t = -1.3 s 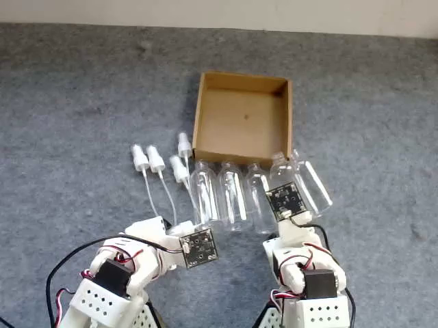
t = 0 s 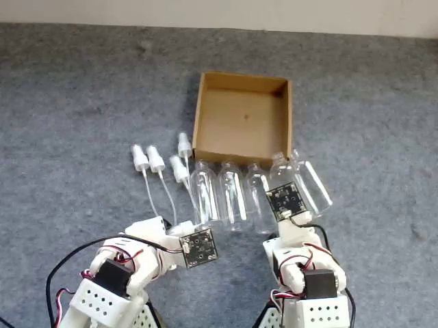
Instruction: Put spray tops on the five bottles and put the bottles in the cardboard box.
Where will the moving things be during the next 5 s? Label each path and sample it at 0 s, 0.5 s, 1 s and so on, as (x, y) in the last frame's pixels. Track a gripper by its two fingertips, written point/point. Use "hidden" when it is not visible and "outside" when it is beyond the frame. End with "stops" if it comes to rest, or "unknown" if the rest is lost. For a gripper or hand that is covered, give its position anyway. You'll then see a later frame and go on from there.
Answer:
clear plastic bottle: (285, 187) (285, 187) (285, 187) (285, 187) (285, 188) (285, 189) (284, 192) (283, 196) stops
left gripper: (170, 225)/(166, 221) (155, 218)/(155, 215) (140, 210)/(143, 208) (125, 203)/(131, 202) (120, 202)/(126, 201) (115, 202)/(121, 200) stops
right gripper: (272, 232)/(280, 230) (272, 229)/(281, 227) (273, 225)/(281, 224) (274, 222)/(282, 221) (281, 199)/(293, 198) (289, 177)/(304, 175) (301, 180)/(316, 180) (315, 191)/(328, 191) (328, 188)/(343, 191) (342, 184)/(357, 190) (347, 190)/(369, 196)

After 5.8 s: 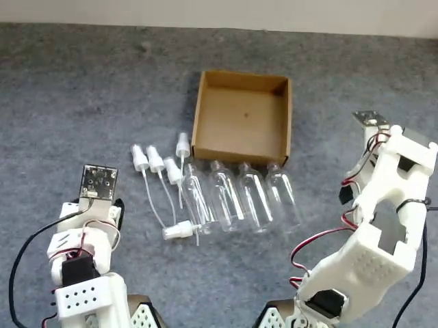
clear plastic bottle: hidden hidden hidden hidden hidden hidden hidden (214, 202) (206, 206) stops
white spray top with tube: (146, 179) (146, 179) (147, 179) (147, 180) (142, 179) (122, 167) (99, 150) (94, 131) (122, 135) (129, 134) (151, 145)
left gripper: (114, 200)/(120, 199) (112, 170)/(135, 173) (116, 158)/(143, 160) (124, 157)/(146, 157) (129, 156)/(142, 155) (110, 138)/(125, 137) (79, 113)/(102, 109) (56, 102)/(94, 88) (87, 107)/(121, 97) (96, 101)/(130, 91) (122, 114)/(153, 108)
right gripper: (343, 202)/(373, 210) (346, 205)/(373, 214) (347, 206)/(373, 216) (346, 207)/(373, 217) (345, 206)/(372, 215) (330, 194)/(357, 199) (260, 182)/(290, 169) (192, 207)/(220, 180) (180, 211)/(209, 178) stops

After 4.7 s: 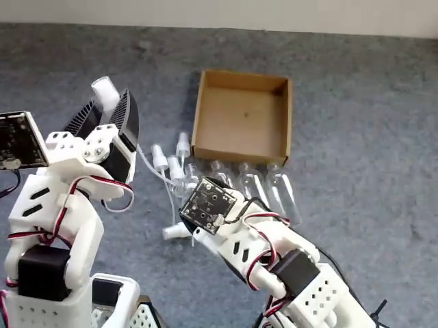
clear plastic bottle: (206, 206) (205, 206) (203, 204) (198, 201) (201, 197) (218, 172) (215, 137) (211, 144) (208, 150) (222, 84) (218, 75)
white spray top with tube: (127, 133) (166, 154) (181, 176) (180, 177) (181, 174) (206, 142) (205, 100) (201, 107) (198, 113) (222, 54) (219, 51)
left gripper: (94, 99)/(128, 88) (140, 124)/(170, 121) (158, 146)/(186, 143) (155, 152)/(185, 151) (162, 157)/(199, 160) (152, 154)/(188, 158) (155, 154)/(196, 165) (160, 151)/(201, 169) (164, 148)/(205, 174) (158, 149)/(178, 155) (154, 150)/(169, 151)
right gripper: (180, 211)/(209, 178) (178, 208)/(210, 179) (177, 209)/(210, 180) (173, 204)/(201, 172) (178, 204)/(203, 167) (190, 160)/(227, 139) (188, 120)/(227, 107) (185, 131)/(224, 116) (182, 141)/(222, 126) (206, 75)/(238, 69) (205, 65)/(233, 62)

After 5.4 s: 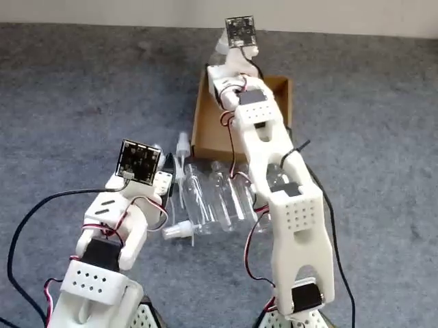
left gripper: (159, 153)/(171, 152) (159, 153)/(171, 152) (159, 153)/(171, 152) (159, 153)/(171, 152) (159, 153)/(171, 152) (158, 153)/(171, 152) (157, 152)/(169, 152) (140, 169)/(159, 170) (133, 189)/(153, 191) stops
right gripper: (207, 67)/(234, 66) (205, 67)/(234, 66) (205, 70)/(237, 68) (203, 69)/(237, 67) (203, 66)/(238, 63) (216, 57)/(252, 55) (264, 63)/(301, 62) (265, 149)/(299, 145) (266, 192)/(296, 188) (296, 201)/(325, 201) (325, 207)/(353, 212)

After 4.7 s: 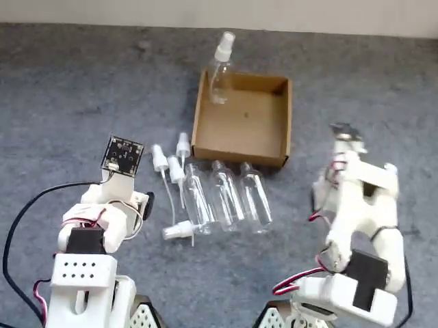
right gripper: (315, 206)/(343, 208) (331, 208)/(359, 214) (330, 191)/(363, 198) (330, 195)/(367, 202) (334, 178)/(375, 189) (325, 208)/(363, 215) (326, 198)/(363, 205) (330, 203)/(364, 206) (332, 186)/(362, 193) (328, 194)/(356, 198) (323, 197)/(353, 200)

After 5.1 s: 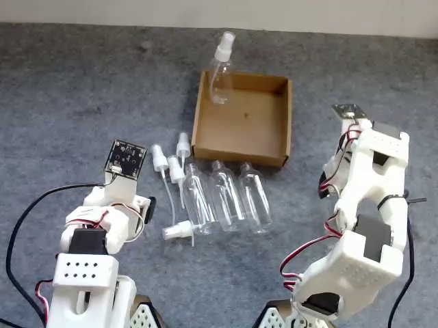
clear plastic bottle: hidden hidden hidden hidden hidden (190, 204) (179, 215) (174, 220) (177, 217) (192, 202) (192, 200)
white spray top with tube: (164, 178) (164, 178) (164, 178) (161, 180) (136, 167) (89, 158) (86, 155) (101, 156) (122, 161) (174, 178) (172, 172)
left gripper: (133, 195)/(153, 197) (128, 182)/(150, 184) (127, 153)/(150, 154) (148, 159)/(163, 159) (127, 142)/(142, 142) (58, 127)/(85, 117) (43, 129)/(76, 111) (60, 129)/(90, 112) (89, 133)/(120, 123) (152, 150)/(177, 148) (148, 143)/(173, 142)
right gripper: (322, 197)/(352, 201) (326, 189)/(355, 195) (306, 201)/(337, 197) (302, 201)/(333, 195) (292, 198)/(323, 189) (198, 206)/(228, 182) (153, 223)/(180, 191) (149, 230)/(175, 196) (151, 225)/(178, 192) (170, 204)/(199, 176) (165, 199)/(190, 172)

